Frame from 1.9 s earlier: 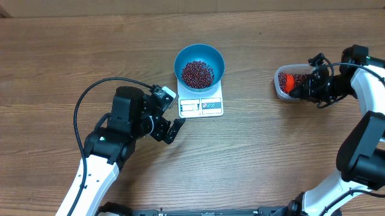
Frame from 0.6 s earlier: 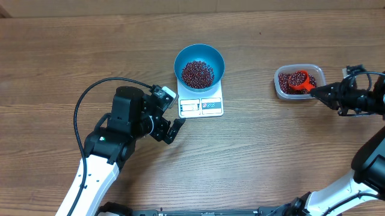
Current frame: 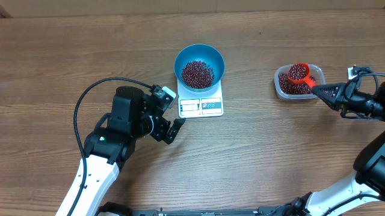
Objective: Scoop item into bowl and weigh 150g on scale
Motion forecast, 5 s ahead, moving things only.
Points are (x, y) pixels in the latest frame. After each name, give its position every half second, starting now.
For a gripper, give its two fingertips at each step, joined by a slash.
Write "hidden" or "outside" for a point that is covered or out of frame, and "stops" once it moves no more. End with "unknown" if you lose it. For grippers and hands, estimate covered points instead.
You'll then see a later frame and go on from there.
orange measuring scoop: (301, 74) (297, 70) (263, 66) (229, 63) (209, 66) (207, 69) (206, 67) hidden hidden (256, 42) (284, 55)
robot's right gripper: (313, 89)/(313, 89) (307, 87)/(307, 87) (272, 83)/(272, 83) (241, 78)/(241, 78) (221, 74)/(221, 74) (215, 76)/(215, 76) (212, 72)/(212, 72) (212, 69)/(212, 69) (211, 70)/(211, 70) (233, 56)/(233, 56) (295, 69)/(295, 69)

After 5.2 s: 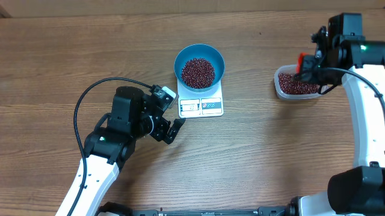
orange measuring scoop: (303, 64) hidden hidden hidden (298, 85) (298, 85) (298, 85) (302, 80) (306, 75) (283, 67) (249, 59)
robot's right gripper: (305, 76)/(305, 76) (311, 86)/(311, 86) (304, 91)/(304, 91) (293, 91)/(293, 91) (300, 91)/(301, 91) (294, 92)/(294, 92) (304, 92)/(304, 92) (313, 92)/(313, 92) (317, 88)/(317, 88) (305, 81)/(305, 81) (263, 72)/(263, 72)

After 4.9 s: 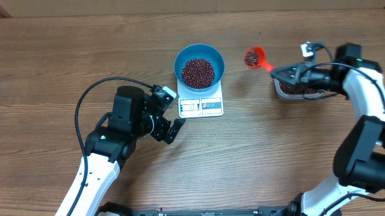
orange measuring scoop: (258, 60) (220, 62) (204, 61) (205, 57) hidden hidden (233, 44) (293, 46) (322, 63) (309, 74) (299, 80)
robot's right gripper: (271, 73)/(271, 73) (234, 71)/(234, 71) (214, 69)/(214, 69) (212, 68)/(212, 68) (214, 65)/(214, 65) (214, 65)/(214, 65) (237, 57)/(237, 57) (310, 61)/(310, 61) (322, 76)/(322, 76) (310, 84)/(310, 84) (300, 90)/(300, 90)

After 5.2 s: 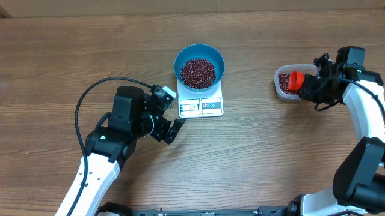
orange measuring scoop: (297, 82) (290, 82) (296, 80) (303, 78) (298, 74) (277, 66) (257, 60) (237, 58) (218, 56) (208, 52) (211, 46)
robot's right gripper: (299, 92)/(299, 92) (290, 92)/(290, 92) (295, 92)/(295, 92) (311, 91)/(311, 91) (312, 88)/(312, 88) (302, 83)/(302, 83) (261, 71)/(261, 71) (225, 76)/(225, 76) (214, 77)/(214, 77) (216, 70)/(216, 70) (218, 69)/(218, 69)

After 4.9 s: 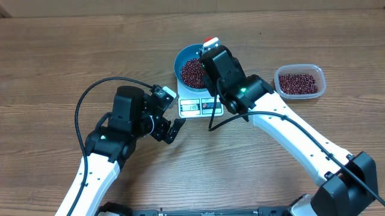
orange measuring scoop: (210, 47) (215, 44) (282, 44) (307, 60) (298, 76) (294, 83) (291, 82) (296, 81) (298, 80) (296, 76) (268, 69)
robot's right gripper: (219, 68)/(219, 68) (226, 66)/(226, 66) (285, 64)/(285, 64) (311, 77)/(311, 77) (299, 87)/(299, 87) (297, 91)/(297, 91) (290, 89)/(290, 89) (298, 89)/(298, 89) (303, 89)/(303, 89) (309, 88)/(309, 88) (295, 82)/(295, 82)

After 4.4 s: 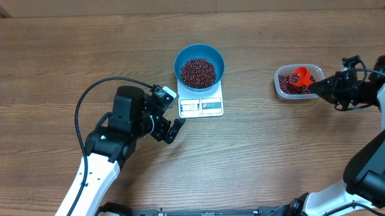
orange measuring scoop: (302, 78) (274, 70) (245, 62) (225, 58) (216, 58) (208, 58) (209, 57) stops
robot's right gripper: (310, 88)/(310, 88) (301, 83)/(301, 83) (265, 73)/(265, 73) (232, 71)/(232, 71) (221, 73)/(221, 73) (216, 69)/(216, 69) stops

